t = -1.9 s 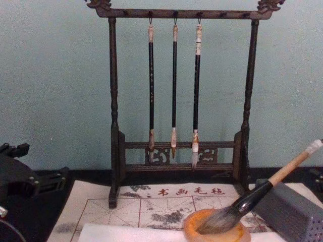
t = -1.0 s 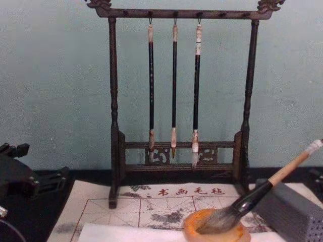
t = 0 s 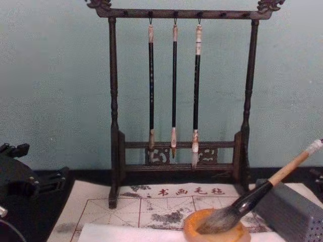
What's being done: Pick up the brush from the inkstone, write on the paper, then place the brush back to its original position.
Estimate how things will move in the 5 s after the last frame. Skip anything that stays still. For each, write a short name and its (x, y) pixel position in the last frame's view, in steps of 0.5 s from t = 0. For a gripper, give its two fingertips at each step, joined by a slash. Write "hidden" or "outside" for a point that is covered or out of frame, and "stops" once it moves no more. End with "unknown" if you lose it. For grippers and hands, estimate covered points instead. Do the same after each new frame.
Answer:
robot's right gripper: (314, 172)/outside (314, 172)/outside (314, 171)/outside (307, 164)/outside (305, 146)/outside (295, 142)/(319, 172) (286, 139)/(308, 169) (281, 139)/(302, 169) (283, 139)/(304, 170) (278, 142)/(300, 173) (277, 140)/(299, 169)

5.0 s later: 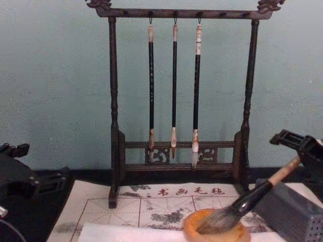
large calligraphy brush with wooden handle: (259, 190) (259, 190) (259, 189) (259, 187) (259, 180) (261, 161) (263, 142) (265, 143) (273, 153) (285, 166) (297, 178)
robot's right gripper: (277, 140)/(299, 169) (278, 142)/(298, 168) (283, 149)/(292, 162) (287, 153)/(291, 159) (286, 146)/(291, 152) (285, 120)/(290, 125) (277, 90)/(283, 93) (266, 84)/(273, 84) (273, 93)/(280, 91) (282, 109)/(288, 105) (294, 119)/(300, 115)

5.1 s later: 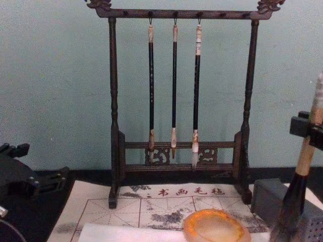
large calligraphy brush with wooden handle: (300, 180) (298, 183) (298, 186) (301, 191) (304, 195) (309, 196) (314, 193) (318, 189) (306, 172) (291, 161) (277, 155)
robot's right gripper: (295, 121)/(301, 117) (293, 126)/(299, 122) (291, 126)/(297, 122) (294, 133)/(300, 129) (300, 133)/(306, 128) (304, 140)/(309, 134) (310, 142)/(315, 136) (318, 128)/(322, 122) (306, 112)/(312, 108) (290, 97)/(296, 97) (289, 103)/(294, 107)

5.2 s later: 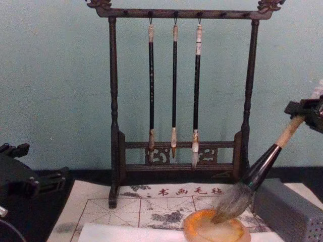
large calligraphy brush with wooden handle: (272, 153) (265, 162) (265, 172) (266, 176) (266, 179) (265, 182) (263, 185) (263, 188) (263, 189) stops
robot's right gripper: (292, 107)/(296, 112) (291, 122)/(295, 128) (294, 136)/(298, 143) (296, 142)/(300, 149) (297, 146)/(301, 152) (296, 148)/(300, 154) (294, 150)/(298, 156) (293, 153)/(298, 160) (294, 155)/(298, 161) (294, 154)/(298, 161) (289, 149)/(300, 165)

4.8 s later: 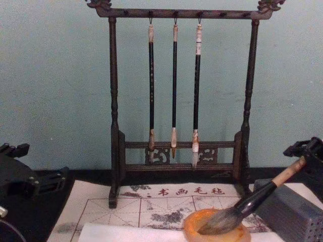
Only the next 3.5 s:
robot's right gripper: (291, 152)/(299, 163) (285, 144)/(303, 170) (284, 141)/(306, 173) (291, 146)/(314, 180) (307, 149)/outside (304, 178)/outside (301, 188)/outside (302, 188)/outside

